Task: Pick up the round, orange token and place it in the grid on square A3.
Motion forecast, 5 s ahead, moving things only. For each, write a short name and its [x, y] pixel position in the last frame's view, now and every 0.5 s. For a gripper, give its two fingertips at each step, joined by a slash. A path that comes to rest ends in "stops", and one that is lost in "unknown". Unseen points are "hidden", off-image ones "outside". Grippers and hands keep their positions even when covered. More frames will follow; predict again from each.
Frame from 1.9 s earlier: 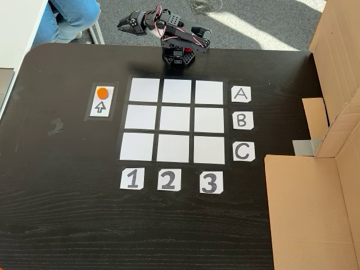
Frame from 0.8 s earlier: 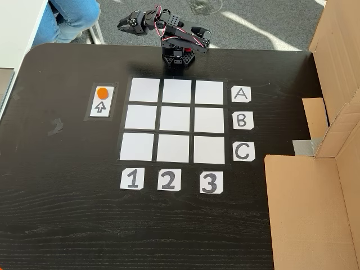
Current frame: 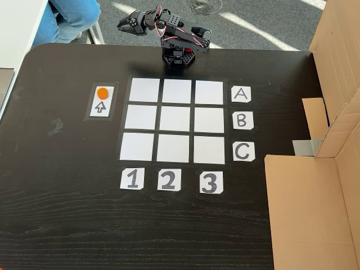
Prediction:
gripper: [118, 28]/[118, 28] [118, 28]/[118, 28] [118, 28]/[118, 28] [118, 28]/[118, 28] [118, 28]/[118, 28] [119, 34]/[108, 22] [117, 34]/[95, 24] [111, 43]/[73, 39] [109, 56]/[70, 64] [109, 70]/[73, 86] [110, 75]/[81, 98]

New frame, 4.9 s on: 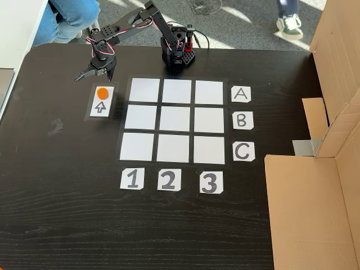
round orange token: [102, 93] [102, 93] [100, 91] [97, 88] [107, 85] [153, 83] [194, 85] [204, 88] [206, 91] stops
gripper: [109, 74]/[79, 96] [110, 80]/[84, 105] [108, 85]/[86, 109] [103, 92]/[100, 96] [95, 81]/[92, 85] [131, 84]/[134, 88] [193, 89]/[199, 89] [202, 91]/[208, 91] [201, 96]/[217, 96] [194, 91]/[223, 93] [114, 56]/[119, 55]

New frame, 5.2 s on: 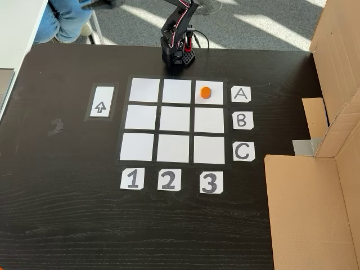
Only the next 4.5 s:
gripper: [82, 10]/[80, 6] [111, 5]/[111, 4] [117, 30]/[117, 30] stops

